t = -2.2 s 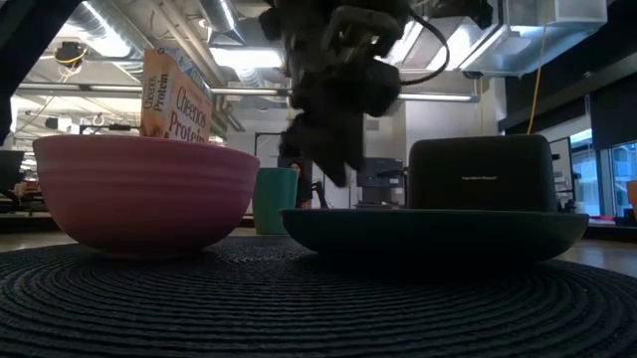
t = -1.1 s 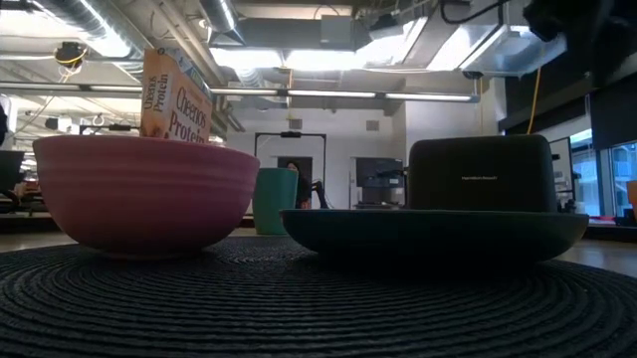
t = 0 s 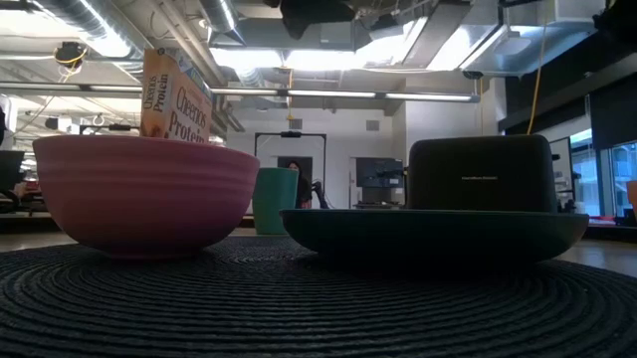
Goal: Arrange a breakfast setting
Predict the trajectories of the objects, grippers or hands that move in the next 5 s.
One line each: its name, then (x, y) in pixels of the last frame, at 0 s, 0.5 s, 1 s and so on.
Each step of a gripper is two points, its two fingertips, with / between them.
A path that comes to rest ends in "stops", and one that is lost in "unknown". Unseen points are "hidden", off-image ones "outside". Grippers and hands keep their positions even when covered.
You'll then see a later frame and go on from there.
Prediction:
red apple: hidden hidden hidden hidden (634, 157) (604, 100) (489, 71) (477, 66) (460, 61) (452, 59) (453, 55)
orange container: (633, 199) (633, 199) (633, 199) (633, 199) (631, 211) stops
robot's left gripper: (353, 15)/outside (351, 17)/outside (351, 17)/outside (351, 17)/outside (353, 13)/outside (375, 1)/outside (438, 14)/outside (465, 56)/(493, 3) (455, 76)/(482, 22) (461, 63)/(482, 21) (463, 55)/(481, 18)
robot's right gripper: outside outside outside outside outside (602, 61)/(603, 61) (494, 39)/(494, 39) (479, 38)/(479, 38) (462, 40)/(462, 40) (456, 37)/(456, 37) (456, 12)/(460, 28)

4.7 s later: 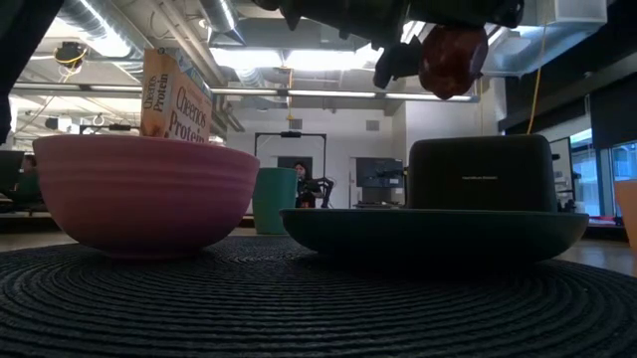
red apple: (453, 60) (465, 85) (497, 162) (478, 182) (453, 188) (436, 192) (429, 194) stops
robot's left gripper: (461, 62)/(481, 24) (469, 68)/(488, 31) (496, 128)/(532, 108) (480, 163)/(513, 155) (471, 164)/(516, 150) (404, 69)/(438, 40) (324, 49)/(347, 18) (277, 118)/(301, 106) (287, 114)/(304, 97) (211, 79)/(225, 45) outside
robot's right gripper: (455, 36)/(456, 38) outside/(467, 15) outside/(471, 17) outside/(476, 19) outside/(477, 19) (471, 5)/(478, 23) (435, 44)/(442, 69) (413, 44)/(423, 68) (524, 87)/(534, 102) (567, 136)/(574, 148) (558, 135)/(560, 147)

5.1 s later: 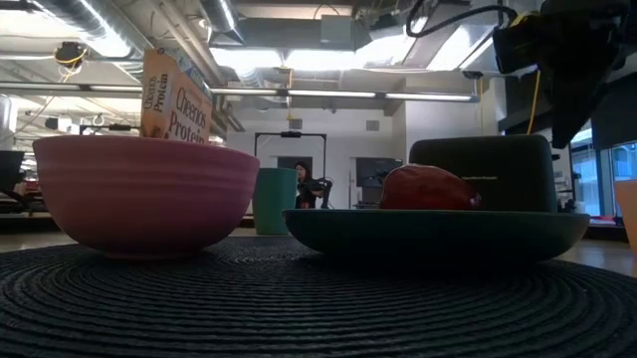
robot's right gripper: (553, 133)/(555, 146) (511, 123)/(514, 138) (503, 122)/(504, 137) stops

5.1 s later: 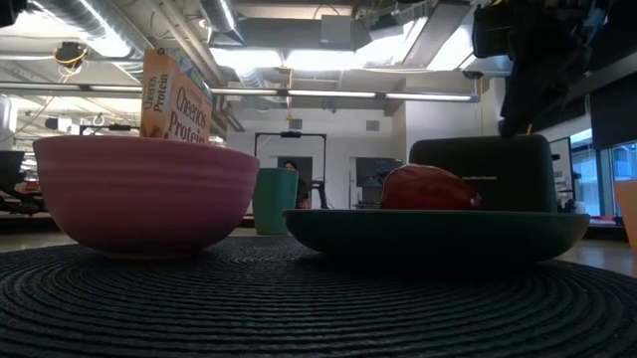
robot's right gripper: (501, 119)/(503, 136) (494, 121)/(496, 135) (491, 117)/(492, 133) (483, 110)/(485, 127) (482, 109)/(484, 127) (464, 92)/(466, 112) (464, 92)/(466, 112) (461, 93)/(464, 114) (420, 74)/(427, 97) outside/(382, 19) outside

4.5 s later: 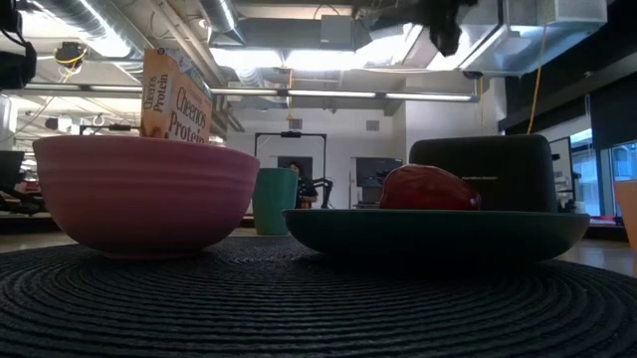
robot's right gripper: outside/(382, 19) outside outside outside outside outside outside outside outside outside outside

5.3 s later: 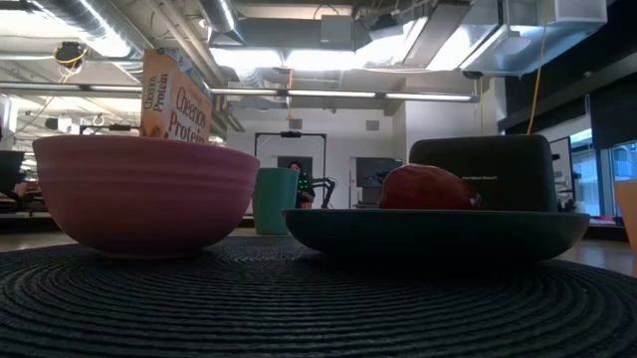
pink bowl: (145, 193) (145, 193) (145, 193) (154, 193) (184, 194) (190, 194) stops
knife with yellow handle: hidden hidden hidden (29, 192) (43, 212) (62, 246) (66, 254) stops
robot's left gripper: outside (124, 37)/(125, 32) (34, 135)/(37, 131) (60, 191)/(64, 186) (80, 208)/(85, 202) (41, 226)/(76, 193) (7, 102)/(44, 49) outside (234, 5)/outside (282, 104)/(290, 93) (283, 176)/(289, 175)
robot's right gripper: outside outside outside outside outside outside outside (394, 32)/(403, 44) (338, 105)/(350, 116) (354, 79)/(367, 93) (400, 45)/(415, 59)

